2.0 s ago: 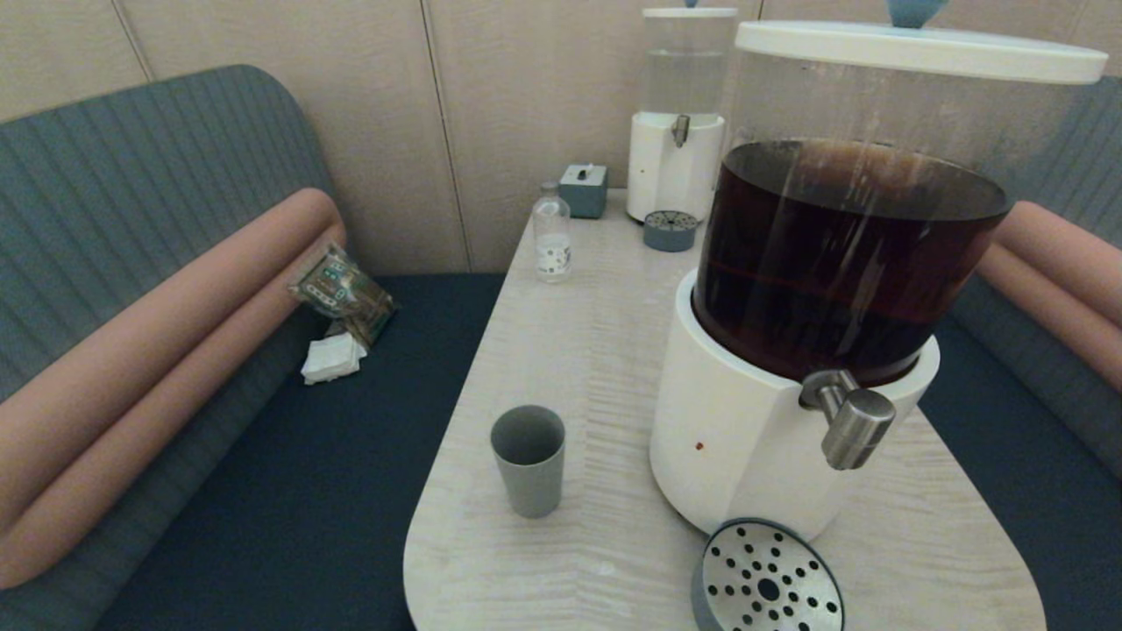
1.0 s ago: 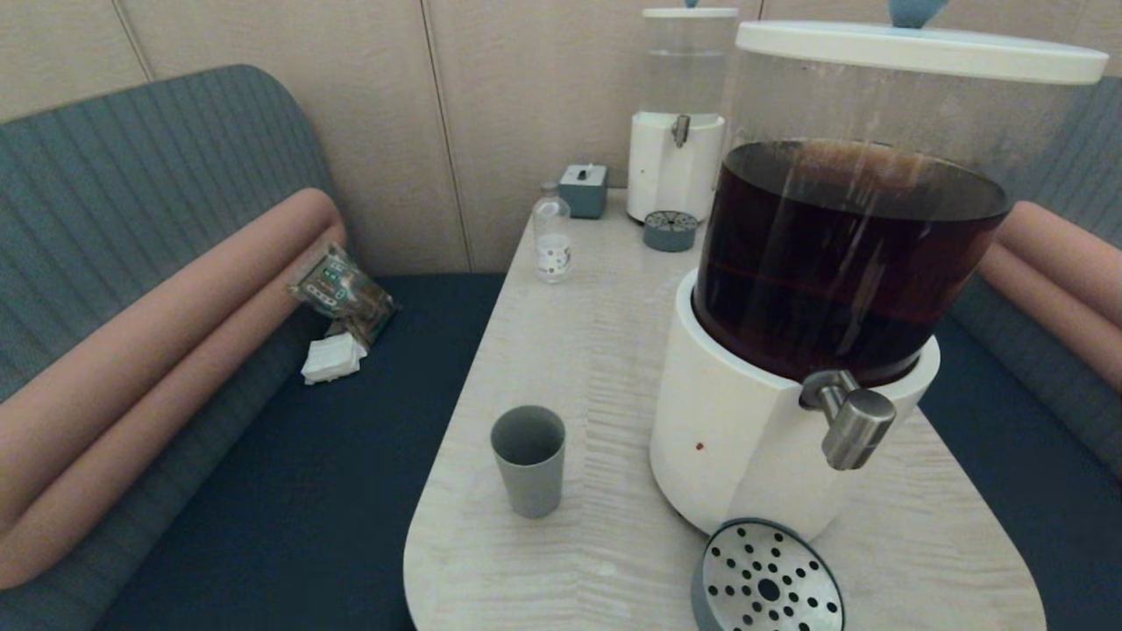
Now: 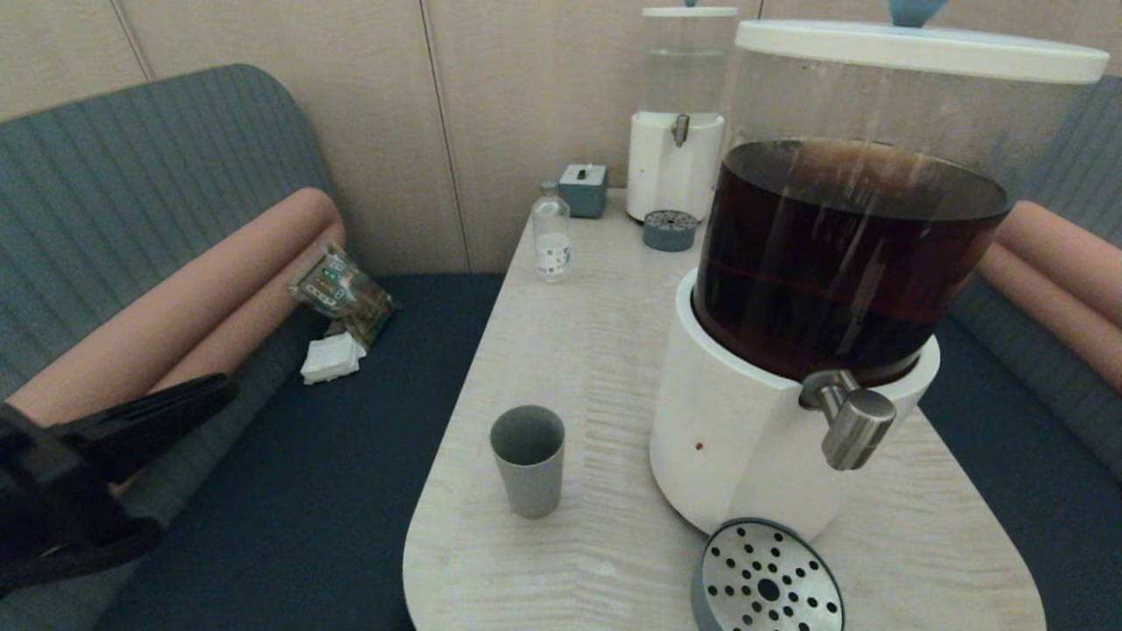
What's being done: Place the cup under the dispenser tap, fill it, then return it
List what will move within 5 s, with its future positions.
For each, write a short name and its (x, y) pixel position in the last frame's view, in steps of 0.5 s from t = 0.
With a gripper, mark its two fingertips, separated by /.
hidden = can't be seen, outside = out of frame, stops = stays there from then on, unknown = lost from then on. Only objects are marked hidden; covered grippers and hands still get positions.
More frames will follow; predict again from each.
robot's left gripper: (220, 376)/(222, 377) (333, 356)/(360, 362) (352, 375)/(406, 387) (356, 430)/(404, 489) (363, 390)/(394, 469) (381, 414)/(387, 498) (413, 391)/(421, 461) (457, 408)/(459, 479) (480, 420)/(480, 491) (500, 412)/(504, 480) (527, 420)/(532, 491)

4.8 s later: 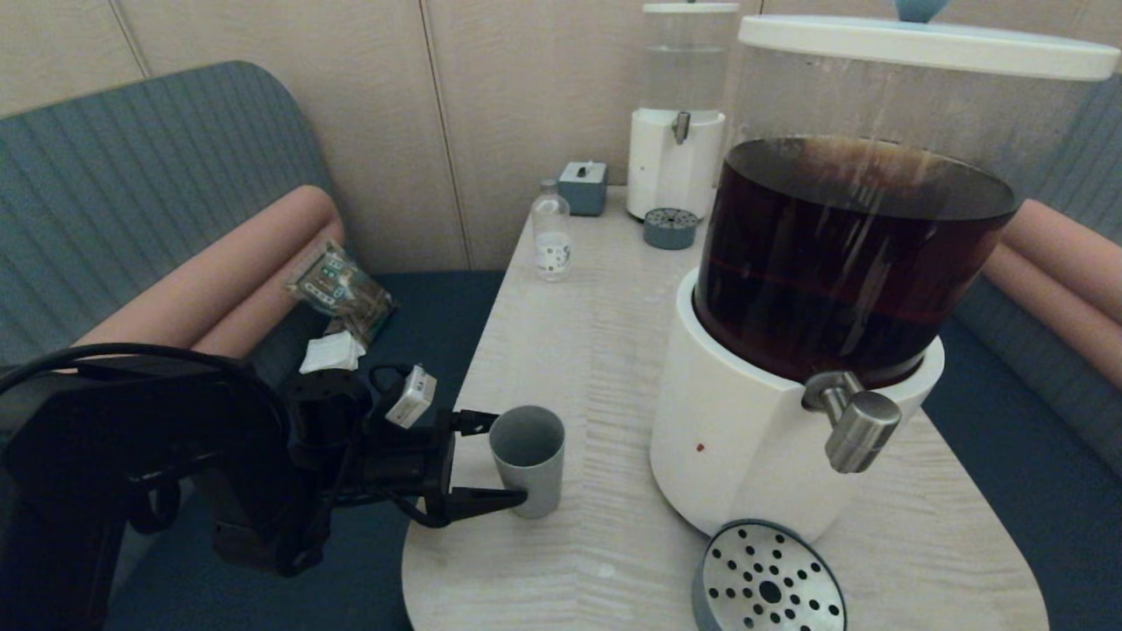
grey cup: (528, 461) (528, 461) (527, 461) (525, 460) (557, 473) (597, 490) (638, 508) (703, 526) (757, 536) (773, 539) (783, 535)
robot's left gripper: (518, 419)/(523, 489) (537, 420)/(544, 491) (544, 422)/(553, 488) (544, 435)/(550, 477) (527, 427)/(532, 477) (580, 446)/(587, 524) (656, 469)/(671, 549) (733, 489)/(759, 569) (756, 496)/(785, 570) (771, 499)/(800, 567) (782, 497)/(815, 563)

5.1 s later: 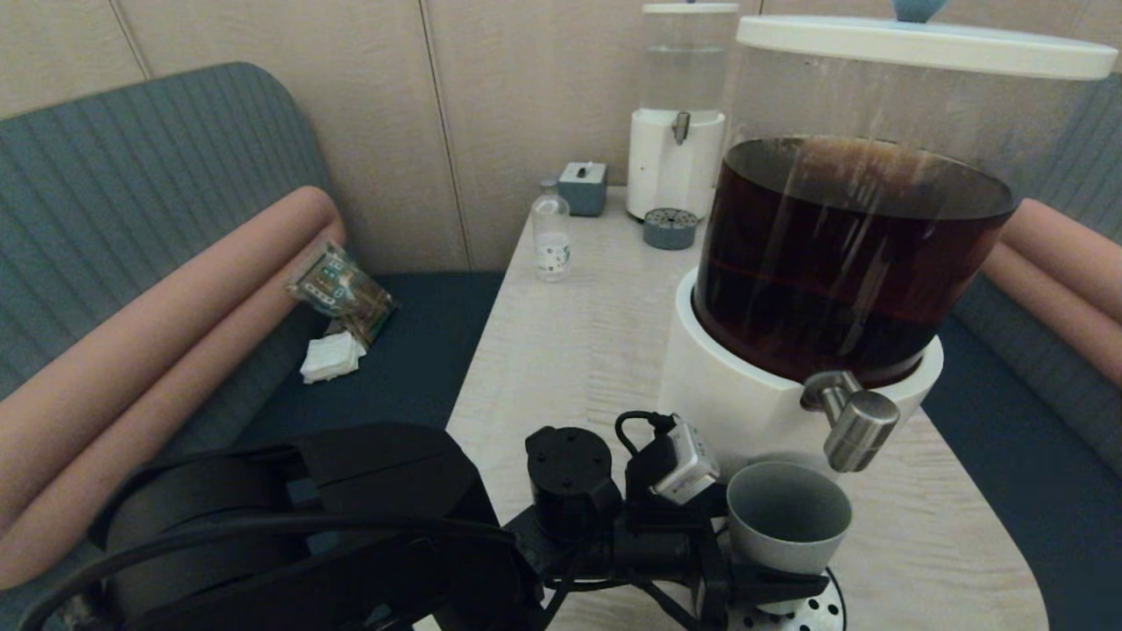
robot's left gripper: (782, 497)/(814, 563) (779, 496)/(812, 561) (778, 497)/(810, 562) (773, 496)/(814, 577) (765, 491)/(814, 585) (745, 505)/(797, 615) (705, 532)/outside (549, 463)/(588, 581) (450, 376)/(464, 390) (216, 283)/(217, 282) outside

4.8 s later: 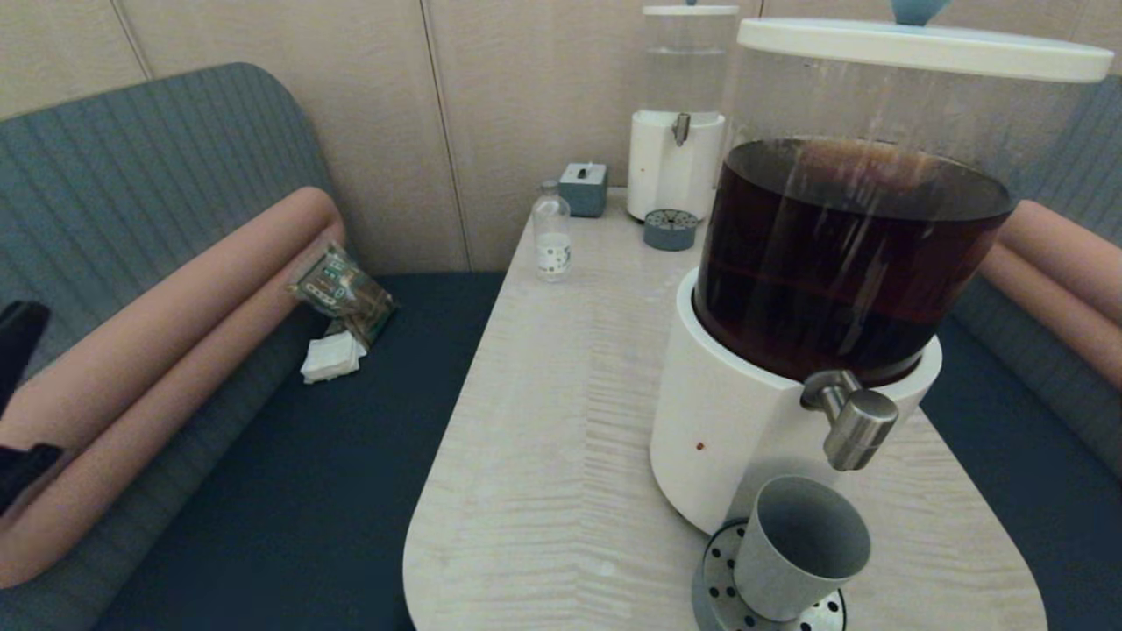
robot's left gripper: (14, 307)/(16, 306) outside outside outside outside outside outside outside stops

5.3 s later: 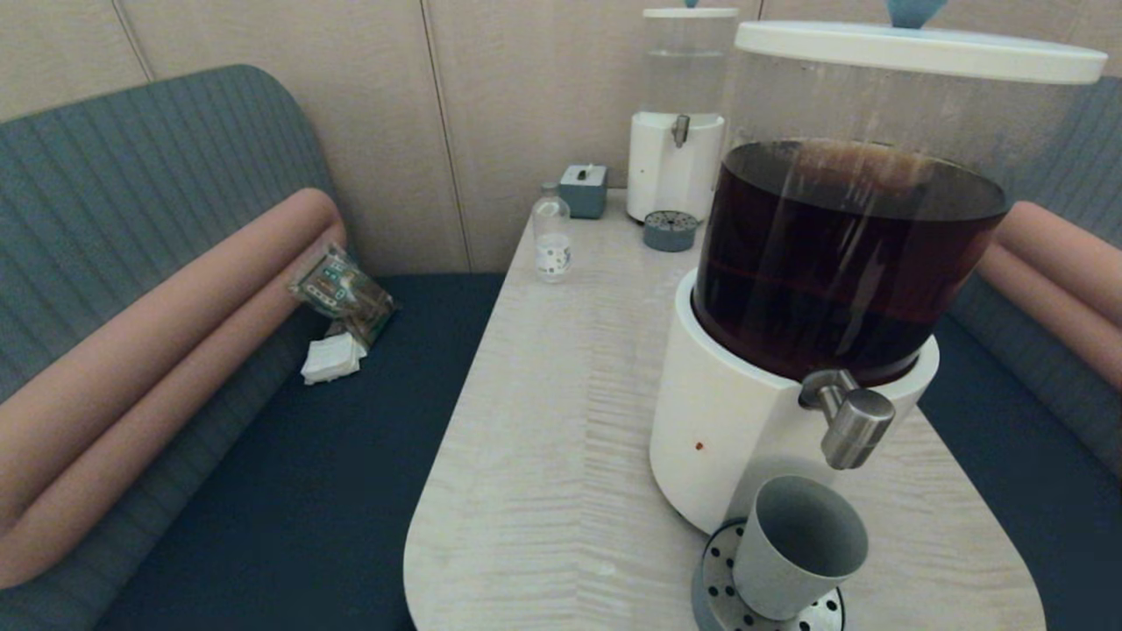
metal dispenser tap handle: (857, 428) (857, 428) (857, 428) (857, 428) (857, 428) (857, 428) (857, 428) (855, 426) (850, 423) (841, 421) (835, 421)
robot's right gripper: outside outside outside (1044, 432)/(1045, 431) (963, 420)/(964, 419) (907, 386)/(908, 385) (888, 389)/(889, 388) (869, 395)/(871, 394) (854, 385)/(855, 384) (830, 375)/(831, 374) (821, 373)/(822, 372)

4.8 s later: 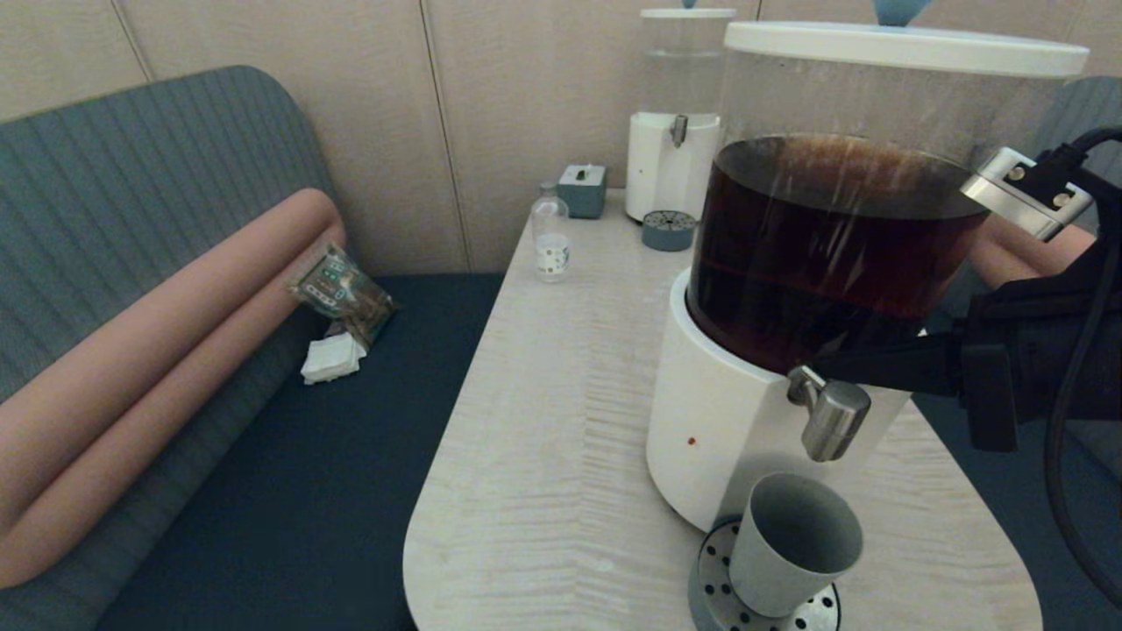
robot's right gripper: (823, 368)/(824, 367) (815, 383)/(816, 382) (814, 396)/(814, 395) (838, 362)/(838, 360) (907, 346)/(908, 345) (1108, 360)/(1110, 359) outside outside outside outside outside

